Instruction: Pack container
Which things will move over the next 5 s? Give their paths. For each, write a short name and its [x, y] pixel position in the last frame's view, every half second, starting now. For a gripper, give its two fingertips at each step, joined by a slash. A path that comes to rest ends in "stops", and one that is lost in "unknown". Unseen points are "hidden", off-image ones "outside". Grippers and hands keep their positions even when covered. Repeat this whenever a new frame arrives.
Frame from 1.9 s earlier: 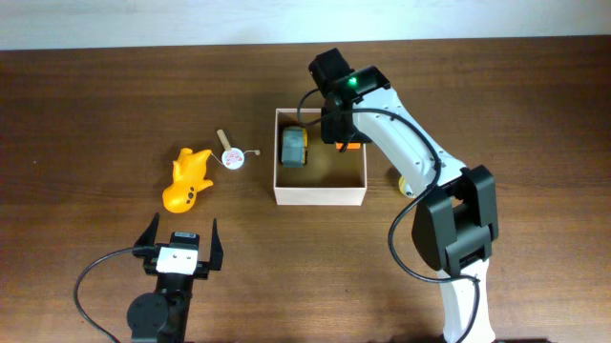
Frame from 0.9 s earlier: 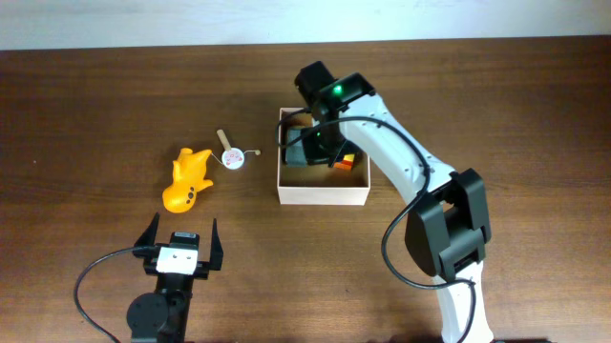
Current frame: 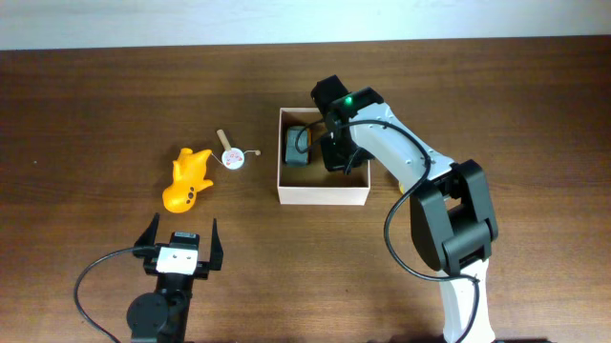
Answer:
robot's right gripper: [345, 164]/[345, 164] [344, 157]/[344, 157] [341, 159]/[341, 159] [325, 149]/[325, 149] [325, 138]/[325, 138] [333, 139]/[333, 139] [335, 146]/[336, 146] [334, 123]/[368, 113] [375, 139]/[409, 135] [403, 153]/[439, 154] [396, 174]/[436, 178]

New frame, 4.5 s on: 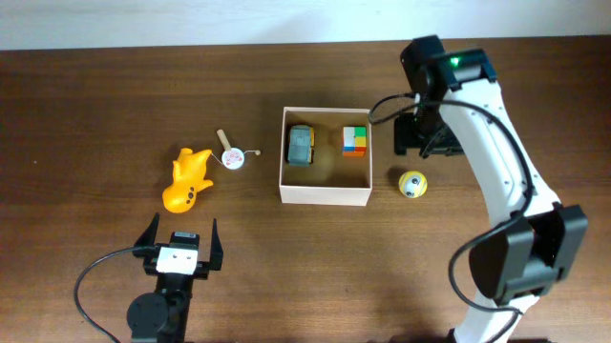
yellow ball with eye pattern: [412, 184] [412, 184] [412, 184] [412, 185] [412, 188] [412, 191] [414, 173] hidden hidden [331, 146] [330, 146]
robot's right gripper: [403, 153]/[439, 154] [396, 174]/[436, 178] [394, 183]/[431, 187] [394, 183]/[427, 187] [393, 184]/[425, 188] [402, 189]/[417, 191] [396, 144]/[411, 145] [342, 118]/[358, 115] [327, 133]/[342, 129] [311, 144]/[338, 135] [321, 146]/[355, 135]

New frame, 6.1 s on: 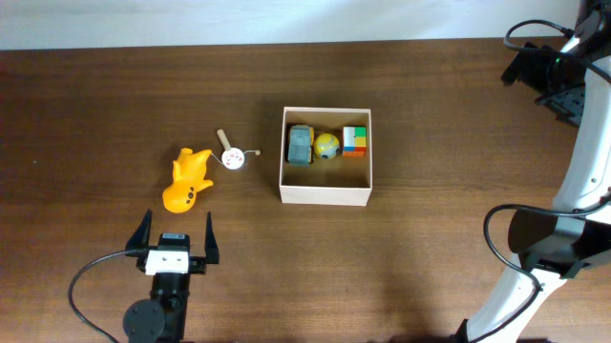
orange rubber animal toy: [187, 181] [187, 181] [187, 181] [187, 181] [188, 181] [187, 174] [196, 137] [287, 126] [322, 155] [321, 168] [318, 171]
robot's left gripper: [152, 209]/[207, 212] [135, 146]/[193, 151] [162, 148]/[206, 150] [164, 165]/[205, 165] [178, 178]/[203, 178] [186, 179]/[193, 179] [184, 121]/[190, 122] [311, 123]/[316, 129] [327, 145]/[329, 152] [325, 158]/[328, 168] [323, 151]/[329, 174]

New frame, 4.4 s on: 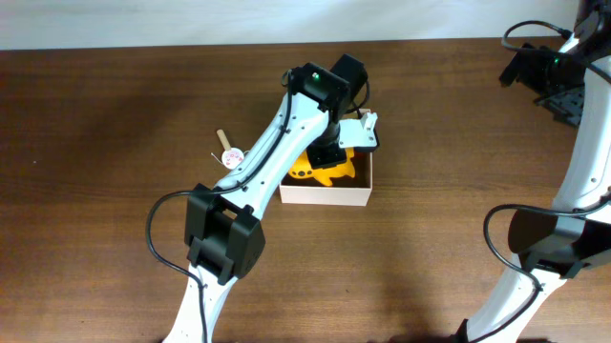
small rattle drum with wooden handle: [232, 153] [232, 153] [232, 153] [232, 153] [232, 153] [232, 153] [232, 154] [231, 154] [232, 156] [234, 148] [235, 120]
robot's left gripper: [326, 159]/[327, 165] [323, 151]/[329, 174] [314, 96]/[332, 124] [183, 83]/[218, 86] [203, 128]/[231, 119] [210, 145]/[234, 133] [215, 153]/[237, 143] [220, 150]/[231, 145] [223, 149]/[226, 147] [232, 149]/[236, 148] [237, 104]/[241, 104]

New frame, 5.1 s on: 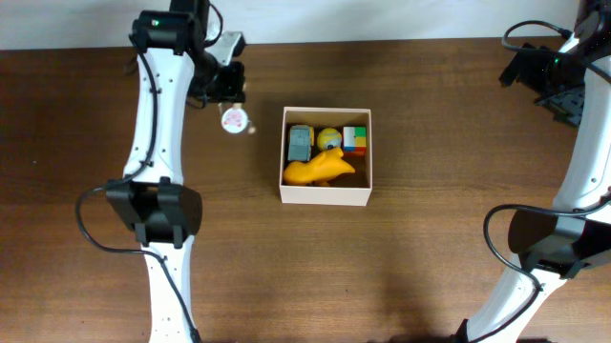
small rattle drum with wooden handle: [235, 114] [294, 126] [330, 140] [351, 165] [355, 173] [354, 180] stops
robot's left gripper: [246, 99]/[251, 99] [319, 111]/[324, 112] [338, 124]/[343, 125] [356, 151]/[361, 152] [347, 150]/[370, 154] [334, 138]/[358, 140] [234, 79]/[266, 77] [150, 78]/[201, 70] [161, 78]/[212, 71] [116, 18]/[180, 10] [84, 51]/[154, 39]

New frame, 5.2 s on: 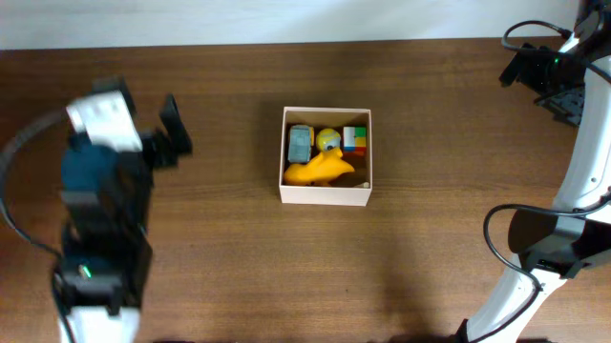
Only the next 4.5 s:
robot's left gripper: [113, 110]/[174, 100] [143, 193]/[196, 186] [146, 212]/[198, 207] [151, 219]/[204, 216] stops
robot's right gripper: [504, 84]/[550, 113] [504, 84]/[550, 113] [504, 84]/[550, 113] [504, 84]/[550, 113] [504, 84]/[550, 113] [503, 84]/[548, 113] [473, 70]/[533, 92] [464, 137]/[515, 151] [449, 195]/[497, 200] [433, 206]/[478, 209]

